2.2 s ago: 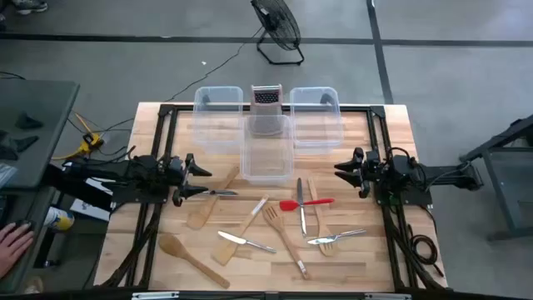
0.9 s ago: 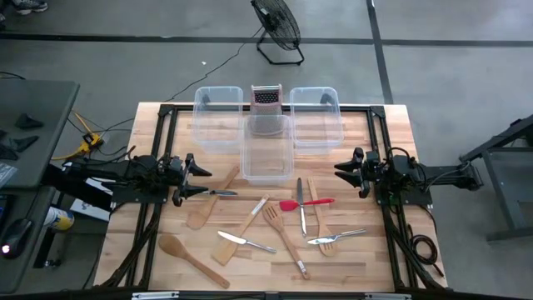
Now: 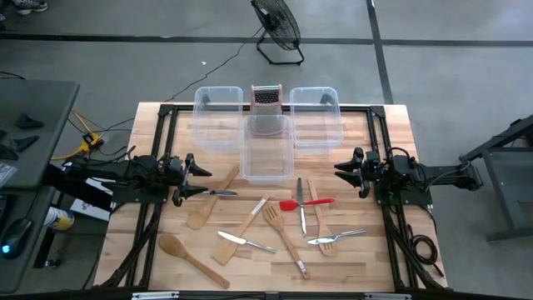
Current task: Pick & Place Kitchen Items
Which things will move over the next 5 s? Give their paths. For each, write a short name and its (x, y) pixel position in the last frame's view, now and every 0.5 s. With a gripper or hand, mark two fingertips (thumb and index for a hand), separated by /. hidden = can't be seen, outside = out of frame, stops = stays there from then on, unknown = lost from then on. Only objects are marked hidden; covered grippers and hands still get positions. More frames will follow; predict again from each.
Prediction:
robot's left gripper: (212, 176)/(208, 190) (212, 176)/(208, 190) (212, 176)/(208, 190) (209, 171)/(205, 183) (212, 172)/(209, 184) (210, 172)/(213, 184) (203, 184)/(205, 196) (203, 185)/(204, 198) (205, 187)/(206, 200) (206, 190)/(205, 199) (206, 191)/(205, 197)

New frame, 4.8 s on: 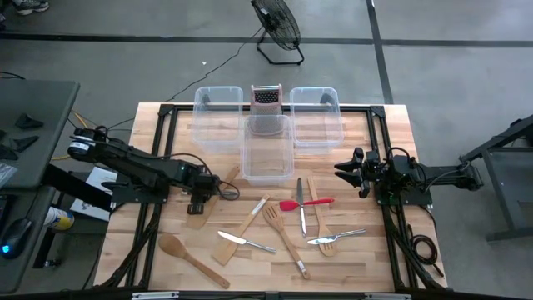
silver table knife: (211, 193) (211, 193) (211, 194) (211, 194) (208, 193) (203, 192) (206, 165) (209, 139) (214, 115) (216, 110) (216, 116)
robot's left gripper: (206, 191)/(205, 197) (205, 191)/(205, 197) (206, 190)/(206, 195) (206, 192)/(206, 194) (205, 193)/(205, 195) (201, 191)/(202, 193) (207, 179)/(208, 181) (211, 142)/(213, 143) (213, 110)/(215, 111) (214, 111)/(216, 112) (215, 115)/(216, 117)

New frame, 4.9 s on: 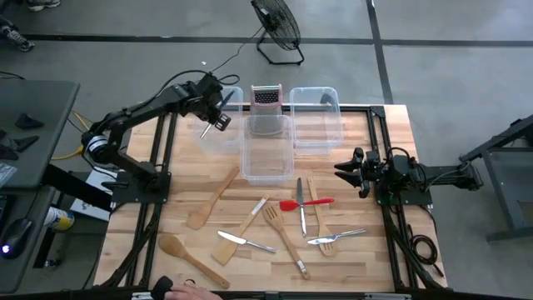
silver table knife: (217, 115) (216, 119) (219, 129) (221, 135) stops
human hand: (183, 284)/(171, 288) (192, 277)/(179, 284) (195, 276)/(182, 282) (197, 275)/(183, 281) outside outside outside outside outside outside outside
robot's left gripper: (215, 115)/(216, 116) (213, 121)/(215, 122) (214, 123)/(217, 125) (214, 115)/(217, 118) (221, 120)/(222, 125) (230, 145)/(230, 156) (231, 164)/(230, 176) (232, 183)/(229, 195) (242, 200)/(238, 212) (247, 220)/(243, 232) (250, 230)/(245, 243)

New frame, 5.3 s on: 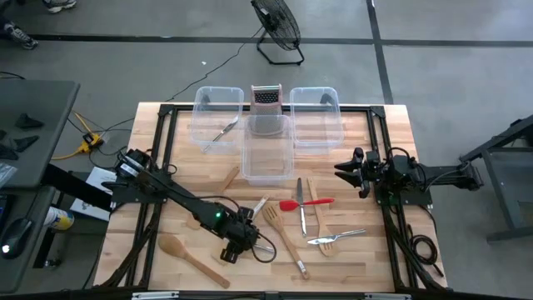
silver table knife: (246, 242) (246, 242) (246, 242) (246, 242) (246, 242) (246, 242) (246, 242) (247, 235) (247, 222) (235, 191) (227, 157)
robot's left gripper: (250, 234)/(245, 247) (251, 232)/(246, 245) (243, 233)/(239, 245) (243, 235)/(240, 244) (243, 237)/(241, 242) (242, 237)/(240, 241) (242, 236)/(240, 241) (245, 237)/(243, 242) (244, 220)/(243, 225) (234, 184)/(235, 188) (218, 139)/(220, 143)

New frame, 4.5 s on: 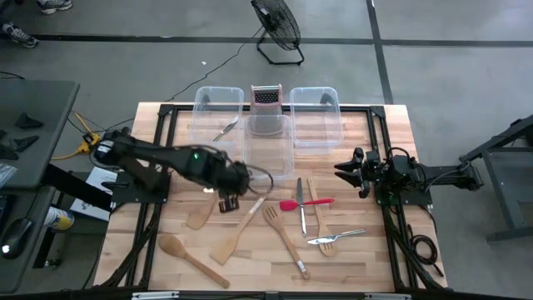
silver table knife: (234, 188) (226, 155) (218, 122) (218, 114) (218, 117) (219, 119) (220, 121) (221, 123) (221, 127) (221, 130) (222, 133)
human hand: outside outside outside (215, 293)/(207, 297) (219, 283)/(211, 290) (217, 279)/(212, 287) (215, 275)/(211, 285) (214, 273)/(211, 283) outside outside outside
robot's left gripper: (233, 181)/(234, 186) (216, 137)/(219, 140) (212, 113)/(215, 116) (215, 113)/(218, 115) (216, 116)/(219, 119) (216, 119)/(220, 121) (218, 122)/(221, 124) (217, 122)/(222, 125) (216, 118)/(221, 121) (214, 110)/(218, 114) (225, 115)/(229, 120)

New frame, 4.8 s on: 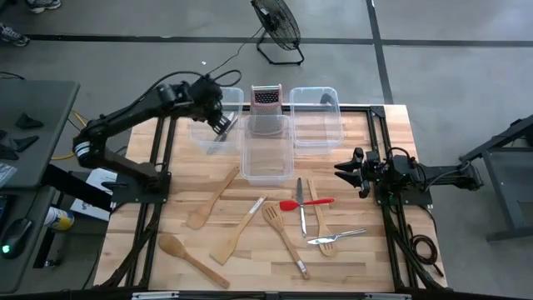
robot's left gripper: (215, 112)/(220, 116) (231, 129)/(234, 134) (235, 155)/(236, 164) (227, 160)/(227, 169) stops

